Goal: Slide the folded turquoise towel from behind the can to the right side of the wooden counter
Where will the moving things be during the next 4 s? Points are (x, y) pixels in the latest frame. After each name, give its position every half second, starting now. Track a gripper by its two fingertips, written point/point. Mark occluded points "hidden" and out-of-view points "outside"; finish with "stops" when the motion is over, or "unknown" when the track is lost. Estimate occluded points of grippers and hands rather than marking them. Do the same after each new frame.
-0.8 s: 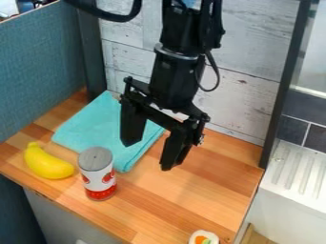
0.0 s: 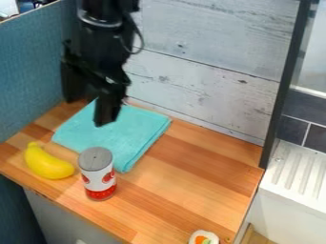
folded turquoise towel: (112, 130) (112, 130) (112, 130) (116, 132) (136, 141) (182, 150) (208, 161) (206, 171) (206, 171)
black robot gripper: (70, 102)/(99, 126) (73, 108)/(99, 127) (76, 114)/(100, 127) (89, 134)/(113, 147) (109, 141)/(133, 153) (155, 149)/(180, 164) (181, 159)/(208, 175) (177, 163)/(207, 179) (172, 142)/(204, 160)

